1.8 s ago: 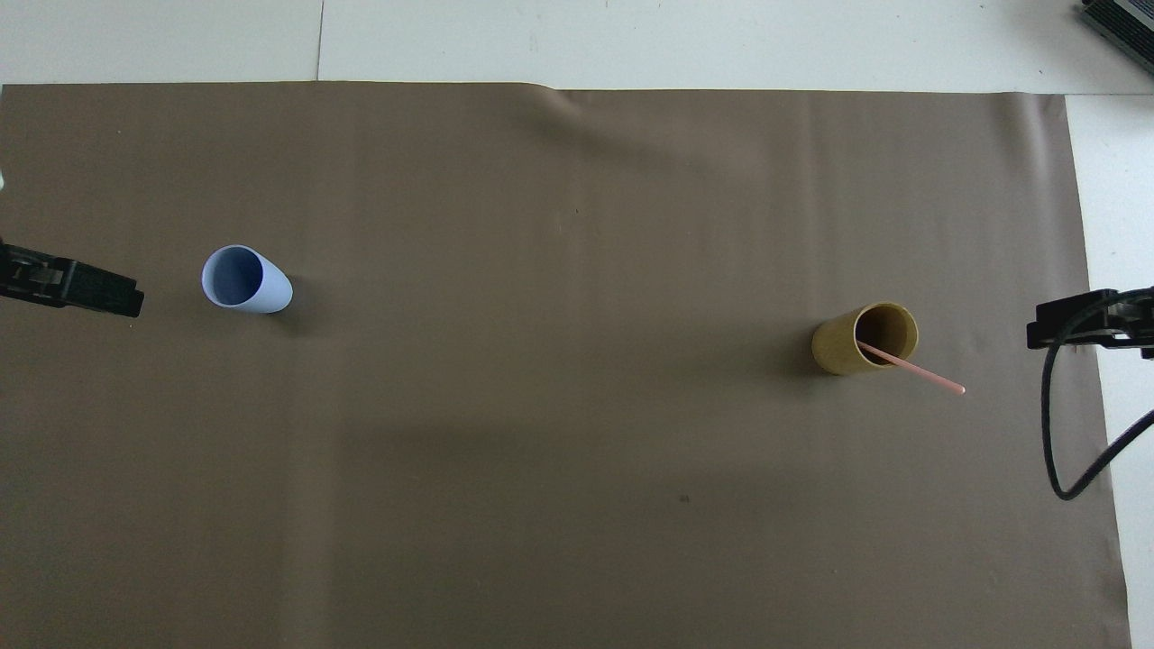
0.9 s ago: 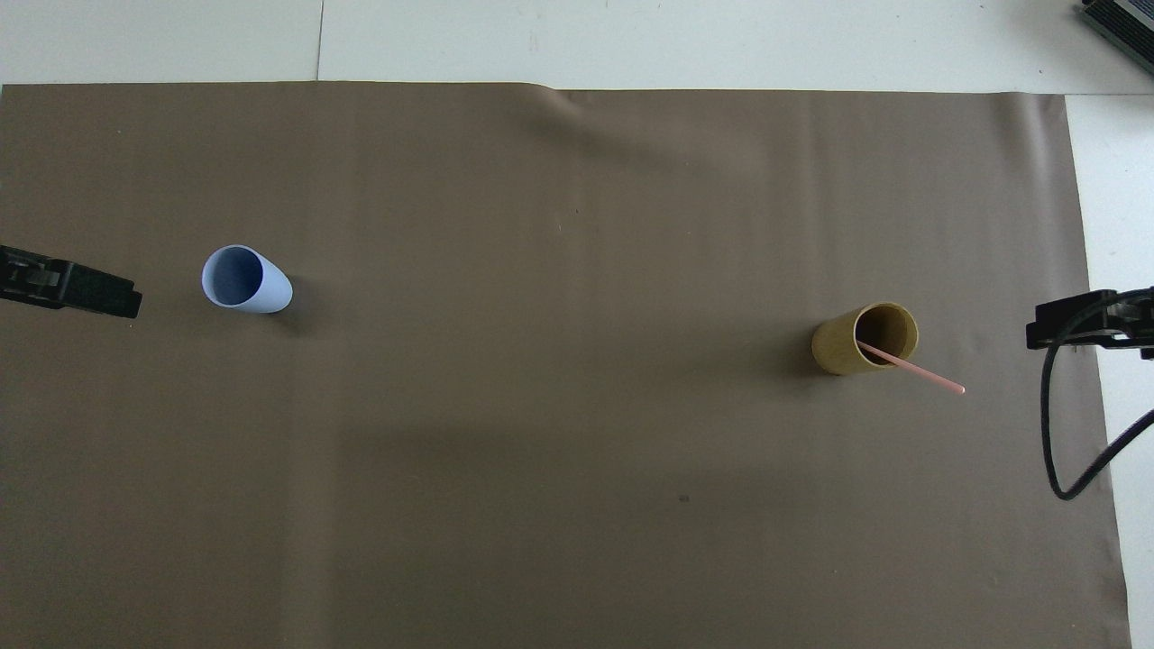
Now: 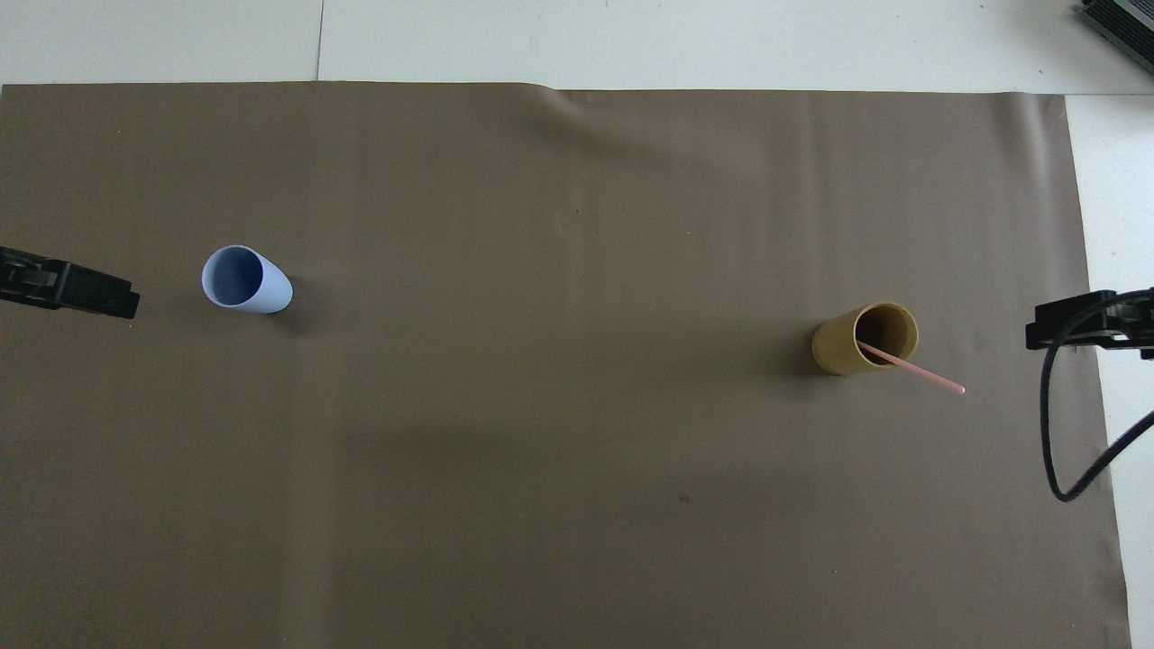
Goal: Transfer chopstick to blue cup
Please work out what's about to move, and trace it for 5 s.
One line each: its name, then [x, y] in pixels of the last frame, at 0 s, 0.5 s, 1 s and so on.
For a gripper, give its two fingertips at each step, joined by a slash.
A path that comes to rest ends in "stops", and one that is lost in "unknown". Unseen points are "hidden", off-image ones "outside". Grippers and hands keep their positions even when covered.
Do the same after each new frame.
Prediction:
robot's left gripper: [126, 304]/[20, 286] [115, 304]/[8, 288] [116, 304]/[9, 287] [117, 303]/[10, 287] [117, 303]/[10, 287] [114, 287]/[6, 271] [154, 287]/[56, 272] [182, 288]/[91, 275] [178, 294]/[95, 287] [216, 288]/[144, 284] [224, 276]/[155, 273]

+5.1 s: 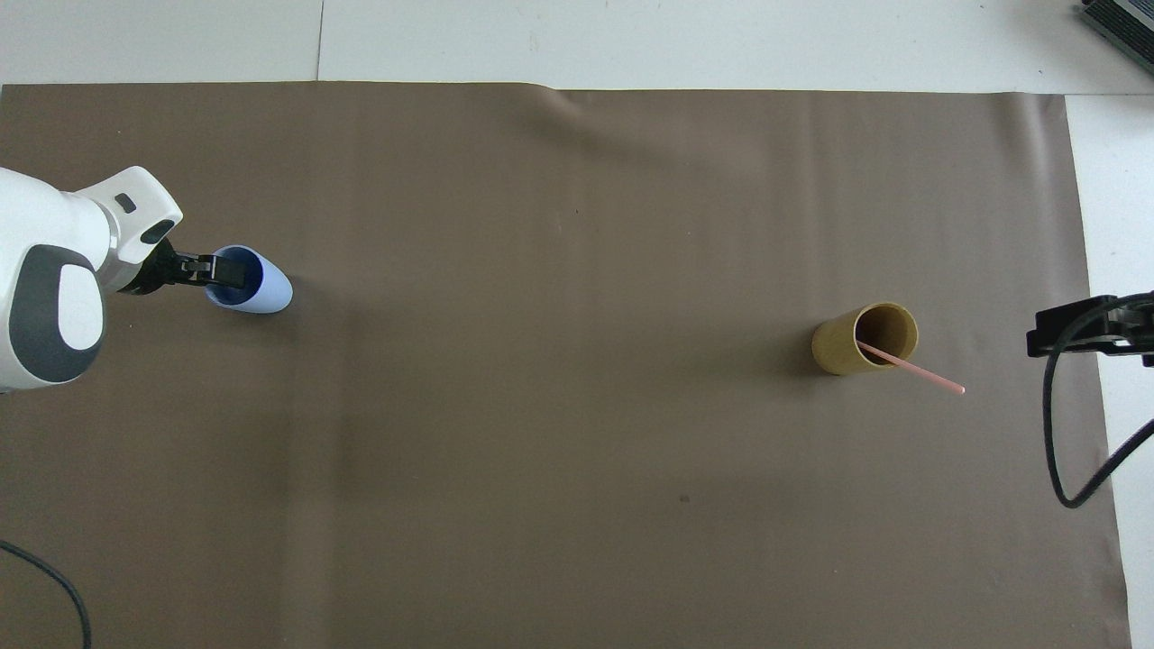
blue cup: [247, 279] [247, 279] [257, 281] [378, 296] [514, 343] [562, 370] stops
robot's left gripper: [233, 278]/[167, 275] [243, 281]/[212, 279] [229, 282]/[226, 282] [356, 295]/[353, 295] [494, 343]/[491, 343] [540, 371]/[530, 371] [555, 342]/[487, 346] [417, 313]/[339, 312] [197, 279]/[104, 271] [88, 296]/outside [86, 305]/outside
robot's right gripper: [1144, 353]/[1036, 344] [1144, 353]/[1036, 344] [1144, 353]/[1036, 344] [1144, 353]/[1036, 344] [1144, 353]/[1036, 344] [1145, 353]/[1037, 344] [1148, 354]/[1040, 344] [1094, 351]/[995, 350] [1012, 349]/[934, 370] [958, 342]/[896, 382] [961, 352]/[903, 395]

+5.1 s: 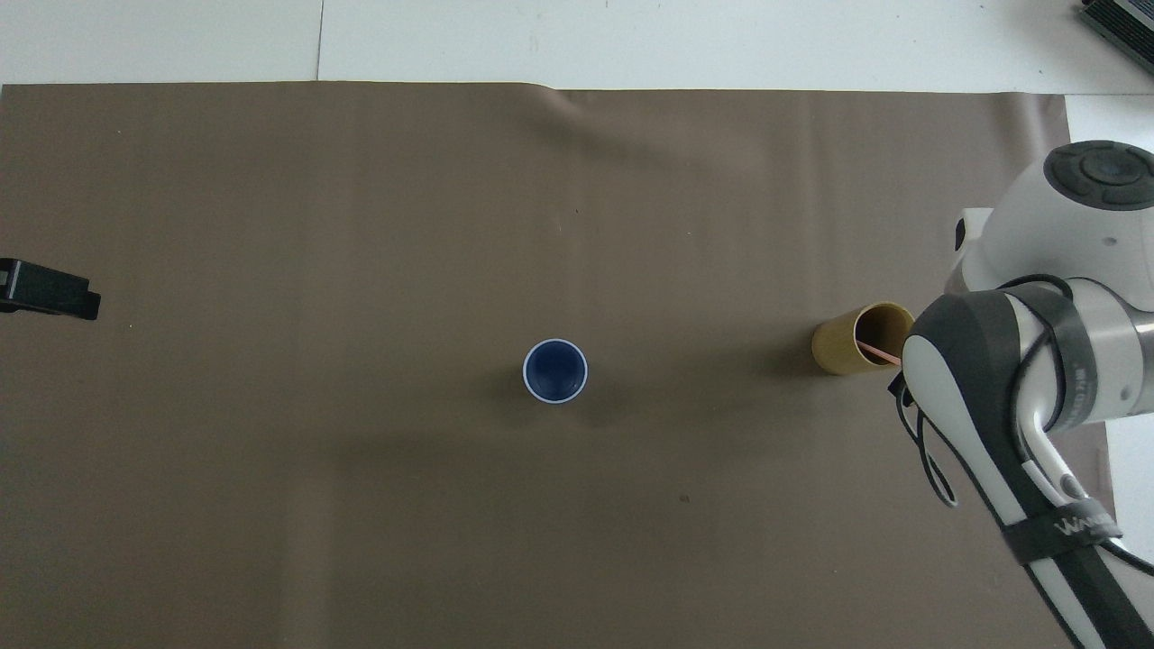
pink chopstick: [905, 364] [905, 364] [912, 364] [932, 368] [941, 400] [835, 427] [699, 418] [583, 405] [552, 402] stops
robot's right gripper: [963, 352]/[906, 394] [943, 374]/[933, 381] [943, 375]/[938, 378] [988, 384]/[982, 387] [1026, 431]/[1020, 435] [879, 465]/[871, 468] [710, 455]/[702, 454] [585, 436]/[577, 433] [557, 433]/[549, 431] [554, 424]/[547, 421] [555, 419]/[548, 415]

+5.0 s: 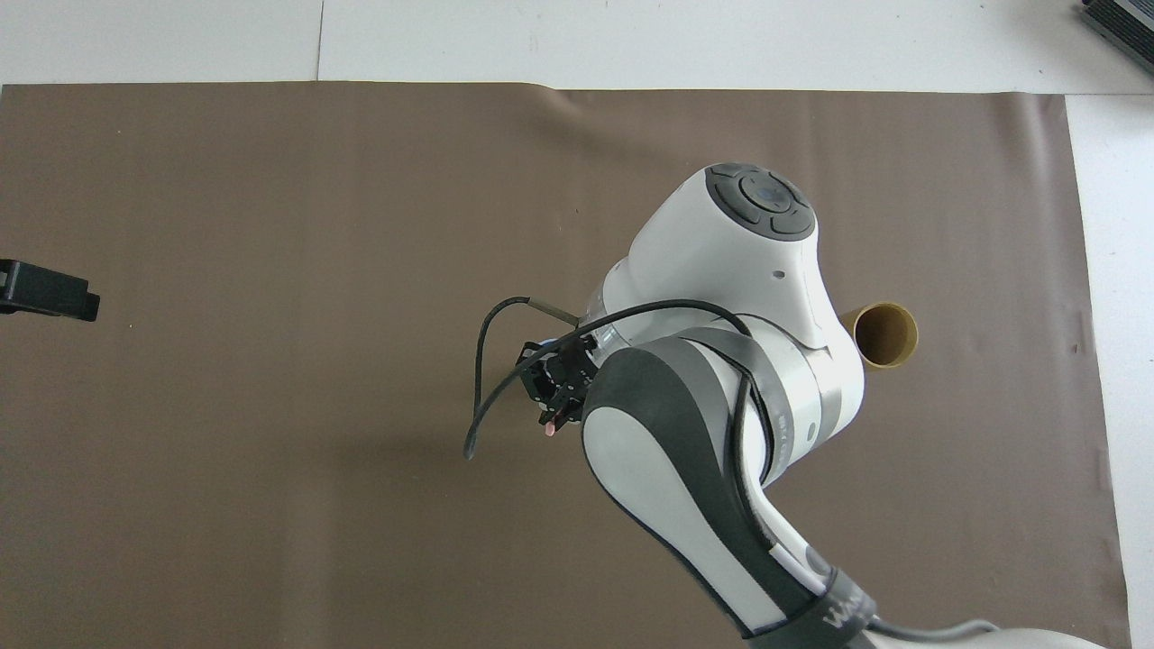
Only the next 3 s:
robot's right gripper: [555, 419]/[548, 415] [595, 429]/[528, 397] [733, 367]/[644, 345] [887, 309]/[793, 286] [1006, 306]/[905, 286] [1144, 327]/[1035, 314] [1150, 335]/[1040, 336]

